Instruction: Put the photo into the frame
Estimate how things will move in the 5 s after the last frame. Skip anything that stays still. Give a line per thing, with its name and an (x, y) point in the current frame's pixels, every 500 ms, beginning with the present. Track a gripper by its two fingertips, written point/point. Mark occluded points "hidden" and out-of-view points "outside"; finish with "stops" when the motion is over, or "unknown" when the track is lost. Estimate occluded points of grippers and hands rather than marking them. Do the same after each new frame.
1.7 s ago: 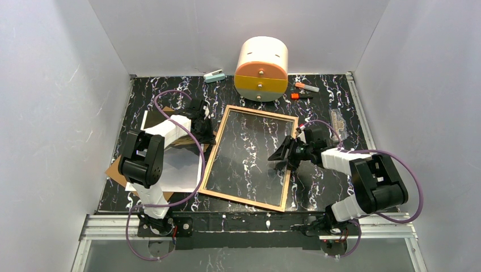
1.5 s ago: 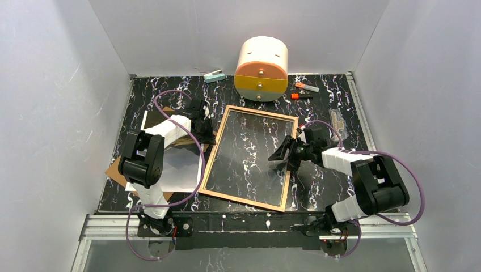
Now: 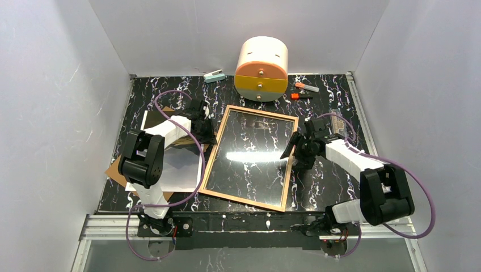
robot's left gripper: (216, 144)/(217, 143) (218, 147)/(219, 146) (218, 150)/(218, 150) (207, 149)/(210, 149) (178, 153)/(180, 152) (171, 165)/(172, 164) (170, 165)/(171, 164) (170, 161)/(171, 160) (170, 161)/(171, 161) (170, 161)/(171, 161) (169, 165)/(170, 164)
robot's right gripper: (281, 157)/(295, 166) (282, 156)/(295, 164) (285, 148)/(297, 156) (292, 127)/(305, 136) (233, 142)/(245, 147) (204, 160)/(215, 163) (199, 163)/(212, 167) (192, 165)/(205, 169) (188, 166)/(200, 172) (190, 165)/(194, 168) (193, 168)/(193, 168)

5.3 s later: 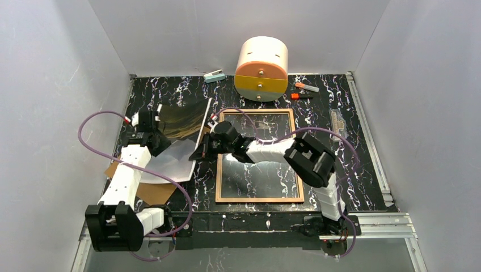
landscape photo with white back: (172, 143) (201, 115) (202, 111) (200, 108) (199, 109) (194, 108) (189, 108) (184, 108) (183, 109) (184, 109) (194, 106)
robot's left gripper: (163, 149)/(166, 146) (164, 143)/(178, 129) (169, 138)/(179, 119) (171, 134)/(172, 127) (165, 125)/(165, 125) (165, 116)/(165, 116) (164, 103)/(164, 103) (164, 96)/(164, 96) (166, 96)/(166, 96) (167, 95)/(167, 95) (170, 89)/(172, 68)
robot's right gripper: (190, 158)/(190, 158) (207, 130)/(207, 130) (209, 115)/(209, 115) (209, 113)/(209, 113) (211, 120)/(211, 120) (213, 118)/(213, 123) (229, 133)/(232, 139) (225, 140)/(235, 126) (208, 144)/(215, 129) (212, 132)/(213, 130) (217, 122)/(217, 122)

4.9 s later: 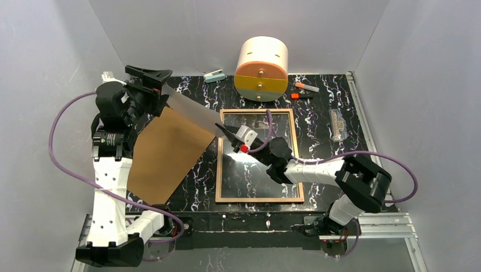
landscape photo with white back: (192, 110) (202, 92) (212, 77) (235, 94) (254, 139) (254, 149) (264, 152) (267, 154) (263, 154) (258, 154) (257, 154)
robot's left gripper: (168, 93)/(170, 71) (170, 76)/(177, 61) (170, 75)/(179, 64) (162, 81)/(178, 70) (174, 104)/(188, 92) (183, 131)/(196, 118) (192, 139)/(206, 127) (207, 150)/(222, 140) (209, 154)/(224, 145) stops
robot's right gripper: (216, 123)/(216, 123) (228, 104)/(228, 104) (248, 80)/(248, 80) (254, 94)/(254, 94) (264, 120)/(264, 120) (276, 130)/(276, 130) (289, 133)/(289, 133) (291, 138)/(291, 138) (287, 138)/(287, 138) (278, 138)/(279, 139) (277, 137)/(279, 139)

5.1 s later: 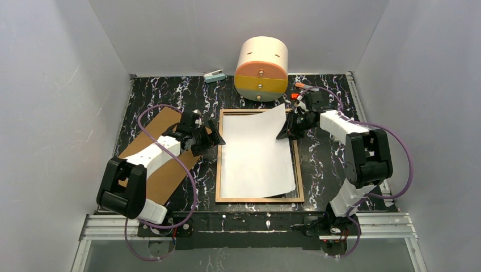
robot's left gripper: (210, 151)/(225, 143) (211, 154)/(225, 145) (211, 154)/(225, 146) (206, 153)/(222, 146) (192, 145)/(210, 137) (177, 147)/(193, 136) (164, 134)/(179, 120) (148, 111)/(164, 100) (148, 118)/(162, 108) (150, 117)/(163, 108) (153, 121)/(164, 112)
robot's right gripper: (277, 137)/(279, 139) (281, 141)/(281, 141) (279, 140)/(280, 140) (279, 136)/(287, 140) (277, 130)/(286, 133) (219, 155)/(226, 157) (199, 161)/(206, 162) (205, 161)/(212, 162) (204, 155)/(214, 158) (200, 148)/(210, 153) (197, 145)/(206, 149)

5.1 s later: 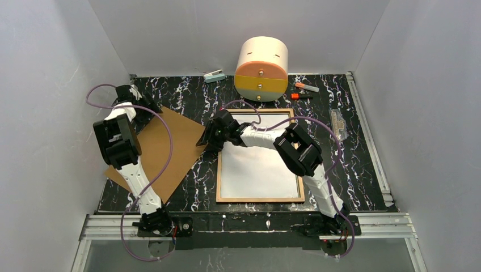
brown backing board: (162, 155) (162, 156) (164, 158) (167, 159) (166, 160) (166, 160) (164, 159) (163, 158) (162, 158) (164, 158) (177, 155)
robot's left gripper: (152, 121)/(163, 113) (153, 123)/(163, 114) (151, 125)/(161, 116) (168, 136)/(177, 125) (152, 126)/(166, 116) (150, 126)/(165, 117) (147, 124)/(163, 115) (146, 127)/(159, 117) (148, 127)/(159, 118) (149, 128)/(159, 118) (152, 132)/(162, 122)
robot's right gripper: (197, 145)/(205, 149) (199, 145)/(206, 149) (199, 140)/(206, 144) (197, 123)/(203, 127) (200, 140)/(208, 144) (200, 141)/(210, 147) (200, 144)/(210, 150) (198, 145)/(208, 150) (195, 144)/(204, 149) (197, 144)/(205, 147) (202, 133)/(210, 137)

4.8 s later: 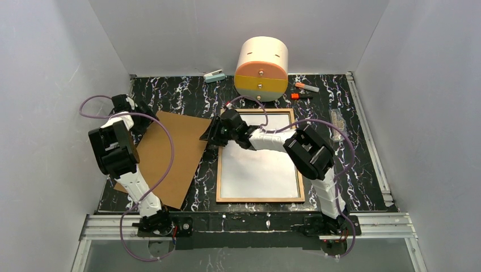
brown backing board: (167, 157) (197, 152) (212, 156) (214, 158) (217, 154) (220, 139) (217, 128) (213, 123) (209, 119) (204, 118) (200, 119)
robot's left gripper: (150, 130)/(160, 120) (170, 136)/(181, 127) (183, 141)/(193, 132) (185, 143)/(195, 134) (180, 137)/(193, 129) (195, 114)/(213, 114) (221, 118)/(243, 127) (211, 119)/(234, 129) (206, 121)/(218, 126) (206, 123)/(210, 125) (203, 125)/(205, 126)
robot's right gripper: (200, 138)/(207, 142) (218, 119)/(225, 124) (230, 129)/(237, 134) (234, 129)/(236, 132) (239, 128)/(239, 129) (242, 114)/(242, 115) (239, 101)/(239, 102) (232, 99)/(232, 100) (225, 97)/(226, 98) (223, 98)/(224, 98) (221, 99)/(222, 99)

